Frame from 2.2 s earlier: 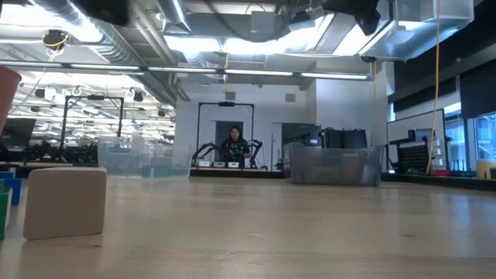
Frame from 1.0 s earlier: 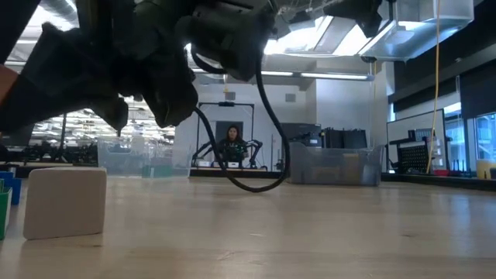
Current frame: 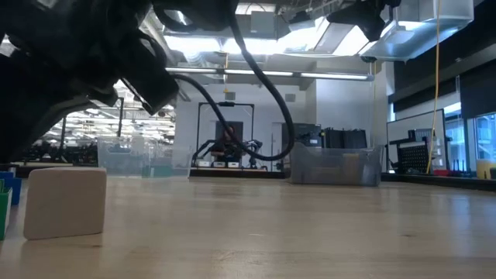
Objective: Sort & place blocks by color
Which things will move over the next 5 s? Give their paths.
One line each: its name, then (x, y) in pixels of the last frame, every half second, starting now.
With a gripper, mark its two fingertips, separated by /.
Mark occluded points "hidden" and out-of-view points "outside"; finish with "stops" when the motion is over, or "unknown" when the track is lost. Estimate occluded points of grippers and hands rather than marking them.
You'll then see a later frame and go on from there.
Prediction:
blue toy brick: (2, 188) hidden hidden (14, 190) (14, 190) (14, 190) (40, 190) (87, 190) (107, 189) stops
robot's left gripper: outside outside (28, 175)/(28, 175) (131, 156)/(131, 156) (2, 109)/(2, 109) outside outside (91, 196)/(91, 196) (179, 172)/(179, 172) (228, 50)/(228, 50) (209, 8)/(209, 7)

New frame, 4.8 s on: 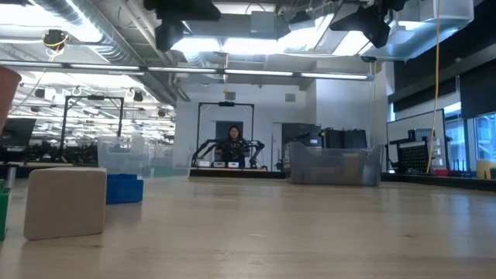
blue toy brick: (107, 189) (107, 189) (107, 189) (107, 189) (107, 189) (107, 189) (107, 189) (104, 189) (104, 189) (125, 152) (177, 56)
robot's left gripper: (220, 16)/(220, 16) (208, 10)/(208, 6) (210, 14)/outside (213, 22)/outside (194, 15)/outside (132, 62)/(130, 14) (84, 161)/(103, 163) (95, 175)/(116, 178) (90, 201)/(104, 209) (98, 189)/(102, 193) (182, 77)/(188, 70)
robot's right gripper: (330, 1)/(330, 28) outside/(320, 4) outside/(319, 3) outside/(319, 3) outside/(319, 1) outside/(320, 2) outside/(320, 3) outside/(320, 4) outside/(321, 7) stops

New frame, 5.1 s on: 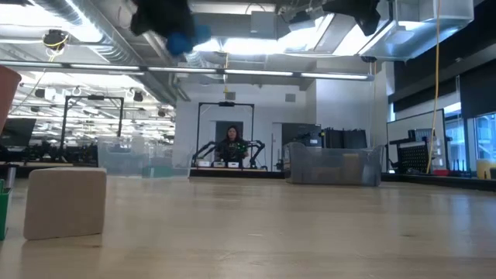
blue toy brick: (187, 37) (169, 1) hidden hidden hidden hidden hidden hidden hidden hidden hidden
robot's left gripper: (192, 50)/(197, 42) outside outside outside outside outside outside outside outside outside outside
robot's right gripper: outside/(322, 8) outside/(321, 8) outside/(317, 4) outside/(316, 2) outside/(317, 2) outside/(317, 5) outside/(317, 5) outside/(318, 5) outside/(317, 5) outside/(317, 5) outside

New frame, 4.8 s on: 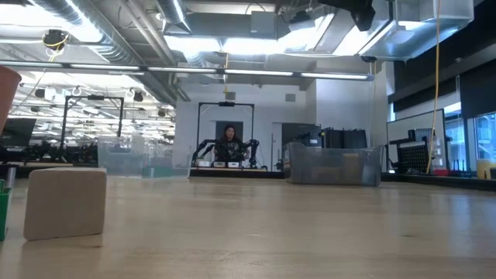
robot's left gripper: outside outside outside outside outside outside outside outside (194, 0)/outside (193, 3)/outside outside
robot's right gripper: outside/(316, 0) outside outside outside outside outside outside (456, 197)/(456, 197) (389, 91)/(388, 93) (437, 106)/(438, 124) (471, 164)/(467, 177)

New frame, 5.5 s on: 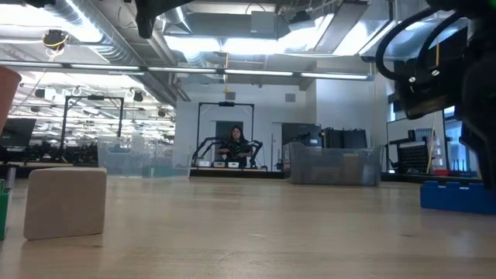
long blue toy brick: (463, 198) (389, 118) (315, 38) (308, 32) (302, 29) (293, 29) (294, 26) (257, 41) hidden hidden hidden
robot's left gripper: outside (226, 2)/outside outside (287, 42)/outside (291, 35)/outside (294, 41)/outside (295, 31)/(297, 7) (258, 45)/(259, 30) outside outside outside
robot's right gripper: outside (478, 161)/(473, 164) (323, 41)/(326, 60) (317, 44)/(319, 63) (311, 32)/(312, 52) (302, 32)/(303, 53) (303, 26)/(303, 48) (336, 10)/(335, 62) (347, 26)/(351, 70) outside/(297, 25) outside/(291, 8)

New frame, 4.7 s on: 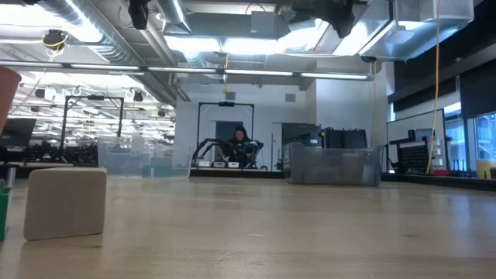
robot's left gripper: outside outside outside outside outside outside outside outside (181, 7)/outside (181, 11)/outside (181, 14)/outside
robot's right gripper: outside/(291, 7) outside/(291, 9) outside/(292, 10) outside/(294, 18) outside/(306, 40) outside/(308, 44) outside/(305, 39) outside/(301, 29) outside/(298, 24) outside/(344, 54) outside

